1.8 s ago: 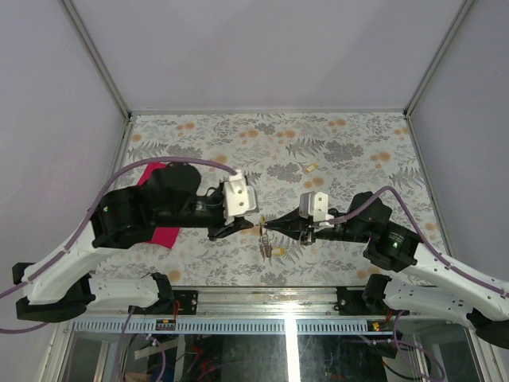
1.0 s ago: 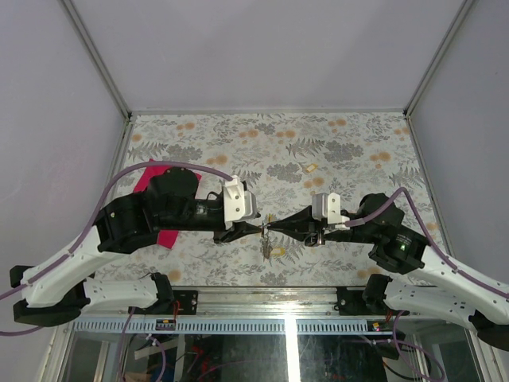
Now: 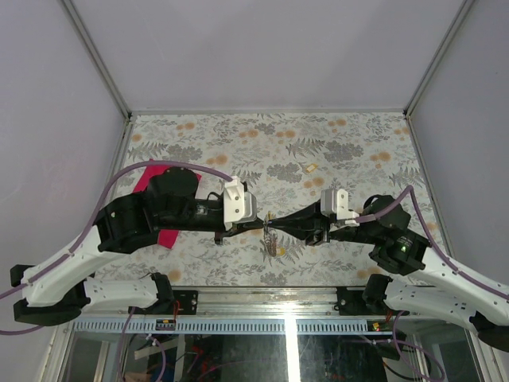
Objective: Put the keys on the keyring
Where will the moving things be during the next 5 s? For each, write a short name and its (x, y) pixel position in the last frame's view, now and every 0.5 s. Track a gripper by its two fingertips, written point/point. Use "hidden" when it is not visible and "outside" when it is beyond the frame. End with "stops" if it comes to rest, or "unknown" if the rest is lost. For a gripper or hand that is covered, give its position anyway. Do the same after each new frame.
large metal keyring with clips and yellow sleeve: (270, 236) (270, 231) (272, 229) (276, 228) (277, 227) (279, 229) (278, 230) (279, 231) (276, 231) (272, 232) (270, 235)
robot's left gripper: (264, 225)/(264, 225) (264, 222)/(264, 223) (267, 221)/(267, 221) (260, 218)/(261, 224) (266, 213)/(267, 221) (270, 211)/(271, 219) (279, 212)/(279, 219) (279, 218)/(279, 218) (278, 219)/(278, 220) (270, 220)/(270, 221) (262, 224)/(262, 224)
robot's right gripper: (269, 222)/(269, 222) (270, 216)/(270, 216) (273, 212)/(273, 212) (279, 208)/(279, 208) (281, 208)/(281, 208) (281, 211)/(281, 211) (280, 212)/(280, 212) (280, 214)/(280, 214) (283, 222)/(285, 207) (280, 228)/(282, 214) (272, 231)/(274, 218)

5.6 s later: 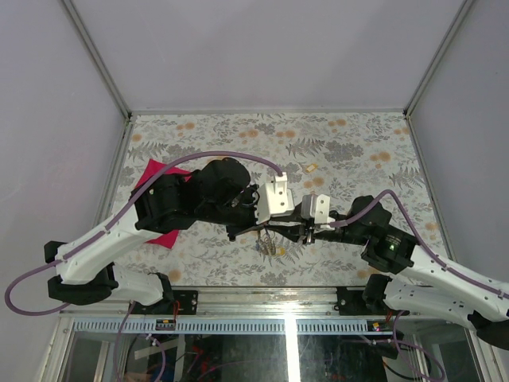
large metal keyring with clips and yellow sleeve: (266, 238) (264, 237) (266, 240) (268, 244) (271, 247) (274, 241) (277, 235) (280, 231) (283, 231) (285, 225) (287, 210)
robot's left gripper: (263, 226)/(263, 227) (260, 222)/(261, 227) (254, 222)/(255, 230) (262, 228)/(262, 237) (268, 236)/(268, 238) (270, 237)/(270, 237) (274, 229)/(274, 230) (274, 223)/(274, 228) (277, 219)/(278, 225) (279, 218)/(280, 225) (286, 202)/(294, 230)
robot's right gripper: (265, 225)/(266, 219) (264, 224)/(264, 224) (268, 229)/(268, 229) (271, 233)/(271, 233) (272, 234)/(272, 234) (275, 231)/(275, 231) (276, 219)/(276, 219) (284, 213)/(284, 213) (285, 215)/(285, 215) (287, 210)/(287, 210) (291, 191)/(291, 191)

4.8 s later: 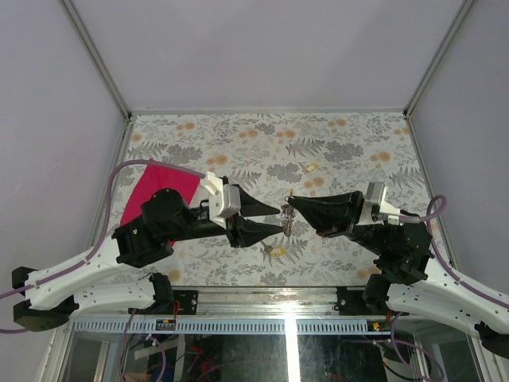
large metal keyring with clips and yellow sleeve: (288, 215) (287, 207) (288, 204) (290, 204) (292, 204) (294, 205) (293, 207) (291, 210) stops
key with red tag: hidden hidden (290, 228) (291, 227) (291, 227) (292, 226) (288, 229) (284, 233) (280, 236) stops
robot's left gripper: (282, 213)/(284, 228) (281, 190)/(298, 223) (278, 187)/(299, 215) (285, 196)/(296, 211) (290, 201)/(292, 204) (290, 205)/(291, 207) (289, 206)/(291, 209) (289, 210)/(290, 212) stops
robot's right gripper: (290, 197)/(290, 197) (292, 188)/(292, 188) (293, 187)/(293, 187) (295, 185)/(295, 185) (297, 185)/(297, 185) (304, 184)/(310, 177) (315, 197)/(321, 188) (301, 208)/(302, 197) (298, 211)/(298, 201) (299, 209)/(299, 199) (296, 208)/(296, 202)

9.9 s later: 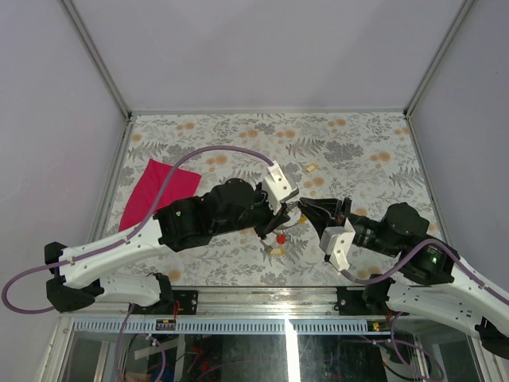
robot's right gripper: (298, 205)/(299, 200) (298, 201)/(300, 197) (296, 200)/(298, 195) (294, 202)/(298, 193) (293, 201)/(296, 195) (298, 199)/(299, 197) (300, 197)/(300, 197) (303, 194)/(304, 193) (309, 195)/(313, 189) (303, 204)/(308, 193) (302, 212)/(306, 199)

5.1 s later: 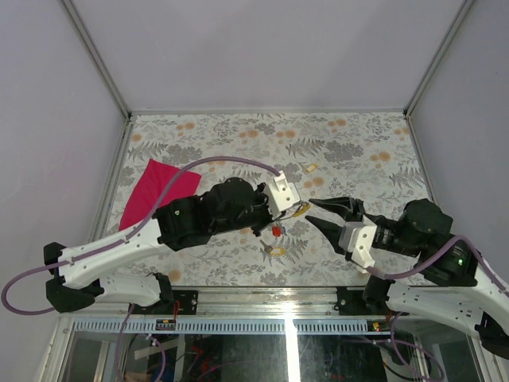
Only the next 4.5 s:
large metal keyring with clips and yellow sleeve: (291, 212) (285, 209) (286, 215) (287, 218) (287, 220) (287, 223) (287, 225) (287, 225) (290, 217) (283, 200)
key with red tag: (278, 231) hidden hidden hidden hidden hidden hidden hidden hidden (270, 214)
robot's left gripper: (283, 210)/(284, 212) (272, 203)/(273, 206) (275, 210)/(275, 212) (275, 212)/(275, 215) (275, 213)/(275, 216) (275, 214)/(275, 217) (274, 217)/(274, 220) (274, 216)/(274, 219) (275, 214)/(276, 217) (275, 202)/(277, 204)
robot's right gripper: (304, 215)/(308, 200) (294, 226)/(297, 203) (285, 223)/(287, 206) (288, 222)/(289, 211) (289, 228)/(290, 209) (286, 230)/(286, 217) (286, 230)/(286, 222) (288, 238)/(287, 224) (297, 232)/(300, 212) (305, 203)/(312, 189)

